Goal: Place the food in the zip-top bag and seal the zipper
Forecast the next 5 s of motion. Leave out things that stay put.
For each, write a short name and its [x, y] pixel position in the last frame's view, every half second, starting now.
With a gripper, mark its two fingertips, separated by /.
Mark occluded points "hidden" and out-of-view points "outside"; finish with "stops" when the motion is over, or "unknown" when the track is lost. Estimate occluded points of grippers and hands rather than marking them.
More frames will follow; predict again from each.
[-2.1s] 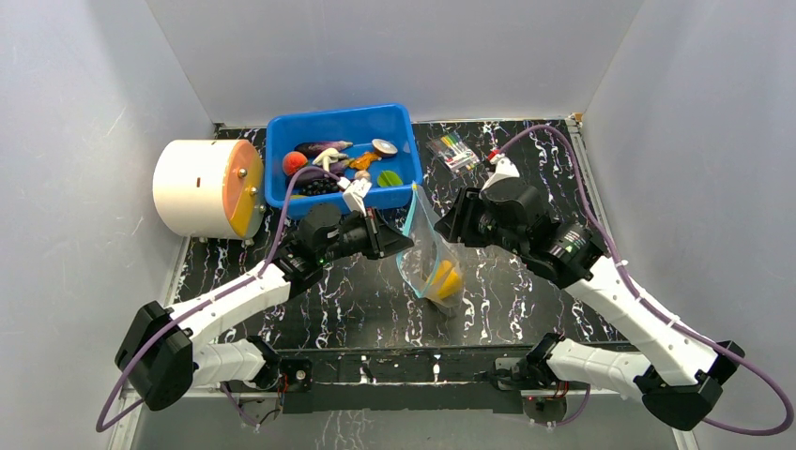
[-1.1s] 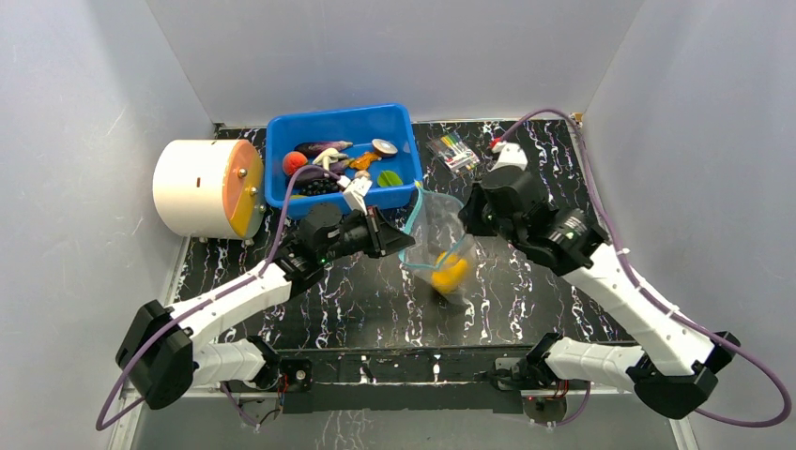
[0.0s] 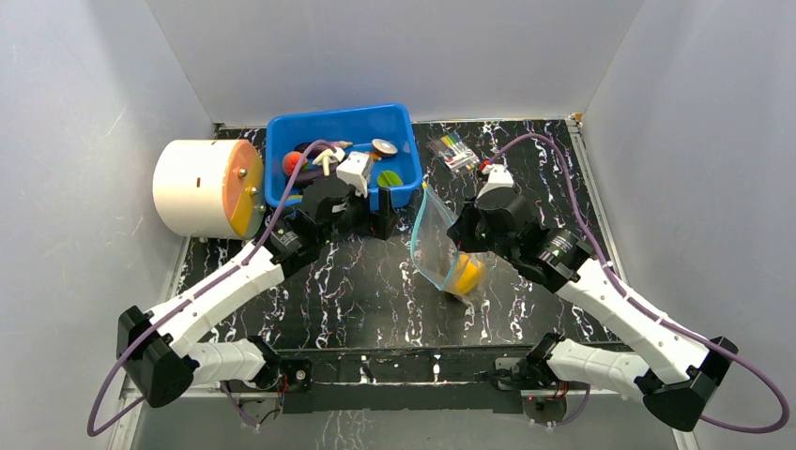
clear zip-top bag: [444, 249] [442, 249] [442, 249] [440, 248] [437, 248] [434, 249] [434, 250] [443, 249] [458, 244] [474, 239] [444, 255]
yellow bell pepper: [466, 275] [464, 275] [460, 275] [460, 274] [450, 275] [436, 277] [435, 278] [445, 277] [468, 272] [490, 266] [471, 282]
orange-red peach: [295, 163] hidden hidden hidden hidden hidden hidden [310, 165] [331, 186] [351, 207] [379, 232]
robot's left gripper: [370, 209]/[400, 218] [333, 175]/[364, 181] [316, 165]/[343, 169] [293, 150]/[320, 155] [287, 158]/[313, 164] [288, 162]/[310, 167] [292, 160]/[313, 164] [301, 149]/[323, 150] [326, 175]/[346, 176] [350, 212]/[366, 215] [370, 229]/[382, 233]
robot's right gripper: [450, 232]/[450, 232] [447, 233]/[447, 233] [446, 234]/[446, 234] [442, 235]/[442, 235] [441, 229]/[441, 229] [445, 230]/[445, 230] [445, 233]/[445, 233] [445, 238]/[445, 238] [478, 214]/[478, 214] [483, 226]/[483, 226] [438, 243]/[438, 243]

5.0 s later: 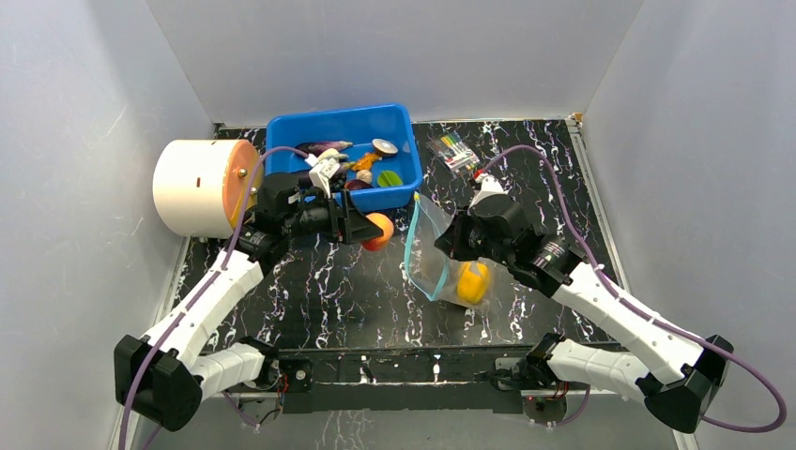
clear zip-top bag: [445, 255] [432, 256] [430, 257] [429, 257] [427, 257] [425, 257] [424, 256] [431, 252] [441, 252] stops
yellow bell pepper: [473, 282] [452, 280] [450, 281] [449, 281] [448, 280] [446, 279] [442, 276] [444, 272] [464, 272] [460, 276] [460, 277]
orange-red peach: [376, 231] [407, 242] [408, 248] [407, 254] [412, 259] [420, 271] [427, 278] [438, 277] [460, 282] [451, 285] [448, 286]
robot's left gripper: [371, 230]/[383, 233] [399, 238]/[407, 241] [404, 248]/[416, 250] [402, 250]/[417, 252] [398, 245]/[416, 249] [380, 237]/[404, 245] [391, 250]/[391, 250] [411, 242]/[411, 242] [414, 247]/[418, 248] [389, 241]/[409, 247] [370, 210]/[399, 220]
robot's right gripper: [437, 243]/[437, 243] [429, 239]/[429, 239] [430, 239]/[430, 239] [431, 238]/[431, 238] [431, 238]/[431, 238] [433, 237]/[433, 237] [434, 237]/[434, 237] [454, 232]/[454, 232] [457, 233]/[457, 233] [450, 238]/[450, 238] [447, 242]/[447, 242]

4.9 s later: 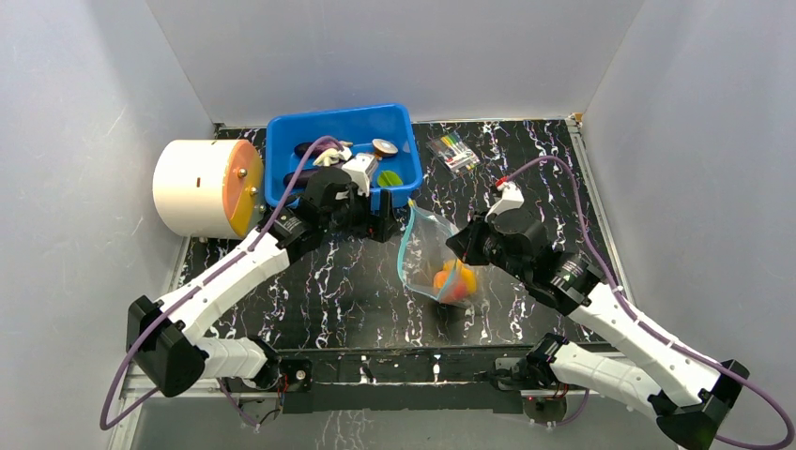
round mushroom cap: [384, 148] [384, 148] [384, 148] [384, 148] [385, 149] [386, 149] [387, 147] [385, 146] [377, 140] [373, 159] [382, 212]
robot's left gripper: [373, 219]/[401, 228] [355, 184]/[379, 188] [365, 159]/[378, 157] [366, 156]/[378, 150] [372, 149]/[382, 143] [376, 152]/[384, 147] [381, 149]/[383, 148] [377, 149]/[379, 148] [366, 141]/[368, 140] [362, 169]/[364, 169] [360, 198]/[362, 198]

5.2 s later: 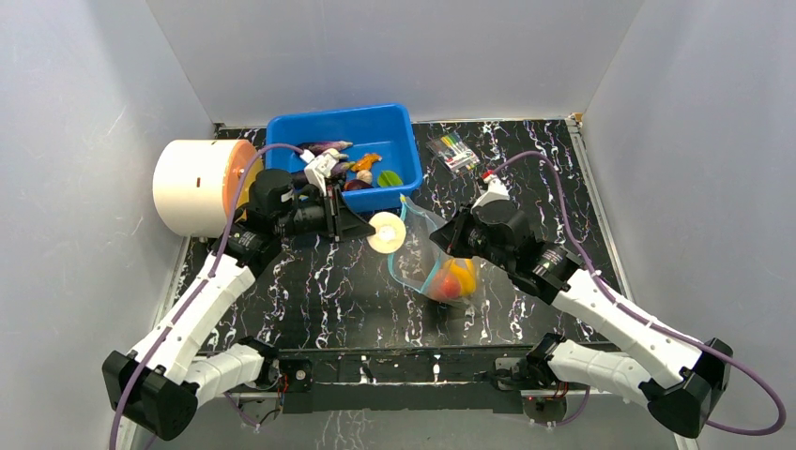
yellow bell pepper: [460, 277] [456, 275] [449, 273] [447, 273] [444, 272] [441, 271] [442, 271] [445, 271] [448, 271] stops
orange-red peach: [444, 285] [441, 283] [434, 283] [432, 283] [430, 282] [428, 281] [430, 281] [434, 282] [438, 282] stops
round mushroom cap: [386, 232] [400, 247] [402, 247] [407, 247] [422, 261] [437, 275] [444, 280] [448, 281] [452, 281] [456, 282] [459, 282]
robot's left gripper: [375, 232]/[376, 232] [389, 245]/[390, 245] [392, 247]/[394, 247] [391, 242]/[401, 243] [373, 239]/[391, 242] [376, 245]/[380, 246] [395, 238]/[395, 238] [407, 238]/[407, 238] [379, 229]/[399, 234] [348, 191]/[379, 201] [332, 172]/[354, 177]
robot's right gripper: [432, 235]/[432, 235] [429, 235]/[429, 235] [420, 235]/[420, 235] [418, 237]/[418, 237] [420, 236]/[420, 236] [421, 235]/[421, 235] [438, 230]/[438, 230] [453, 219]/[453, 219] [444, 231]/[444, 231] stops

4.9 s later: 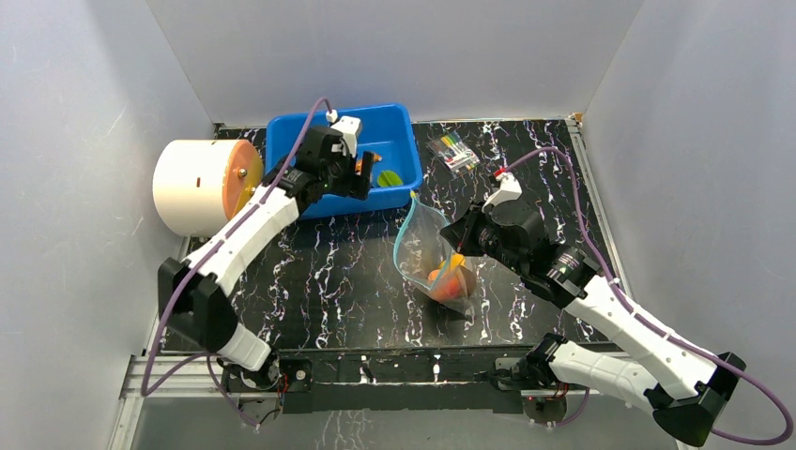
white long-stemmed mushroom: hidden [331, 158] [331, 158] [331, 158] [330, 158] [329, 160] [328, 161] [331, 170] [338, 185] [347, 204] [367, 224]
robot's left gripper: [341, 180]/[368, 187] [329, 156]/[347, 159] [321, 158]/[335, 159] [322, 163]/[334, 164] [325, 161]/[334, 161] [329, 160]/[331, 160] [327, 161]/[328, 161] [328, 162]/[329, 162] [333, 179]/[334, 179] [348, 206]/[349, 206] [377, 225]/[377, 225]

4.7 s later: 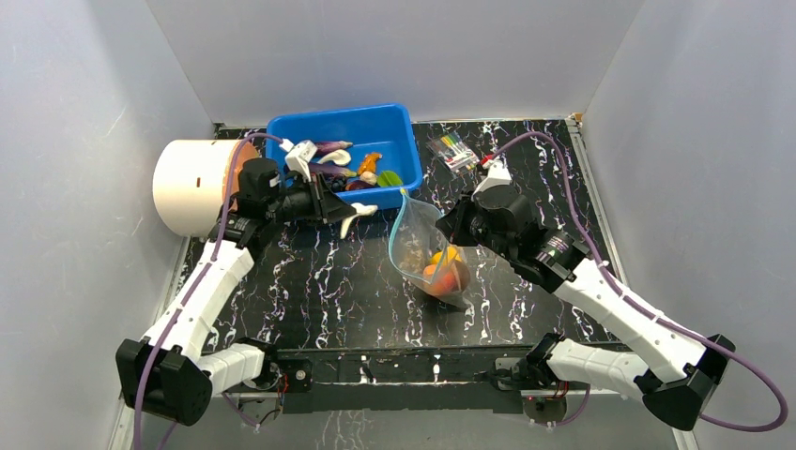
clear zip-top bag: [429, 251] [426, 254] [422, 257] [416, 260] [412, 265] [426, 259] [442, 252] [446, 254] [445, 259] [442, 261] [436, 261]
yellow bell pepper: [446, 264] [442, 264] [434, 264] [428, 266] [428, 271] [438, 265] [450, 258] [463, 262] [477, 270] stops
orange-red peach: [439, 278] [437, 280] [431, 282] [422, 286] [416, 289] [429, 285] [445, 280] [455, 279] [463, 279] [461, 280] [454, 281]
round mushroom cap: [454, 276] [452, 277] [447, 278] [440, 283] [433, 289] [447, 286] [462, 281] [473, 281] [482, 283] [481, 283] [474, 282]
white long-stemmed mushroom: [354, 216] [374, 229] [391, 241] [399, 247] [404, 251] [418, 251] [434, 251] [447, 256] [459, 262] [457, 262] [448, 260]
robot's left gripper: [355, 211]/[356, 212] [380, 228]/[381, 228] [394, 239]/[394, 239] [404, 246]/[404, 246] [404, 244]/[411, 246] [402, 230]/[415, 233] [384, 222]/[400, 227] [370, 223]/[388, 227] [347, 225]/[370, 230] [318, 187]/[344, 190] [308, 157]/[329, 167]
robot's right gripper: [438, 223]/[438, 223] [430, 229]/[430, 229] [425, 227]/[425, 227] [416, 234]/[416, 234] [415, 232]/[415, 232] [429, 230]/[429, 230] [471, 221]/[471, 221] [461, 229]/[461, 229] [434, 238]/[434, 238] stops

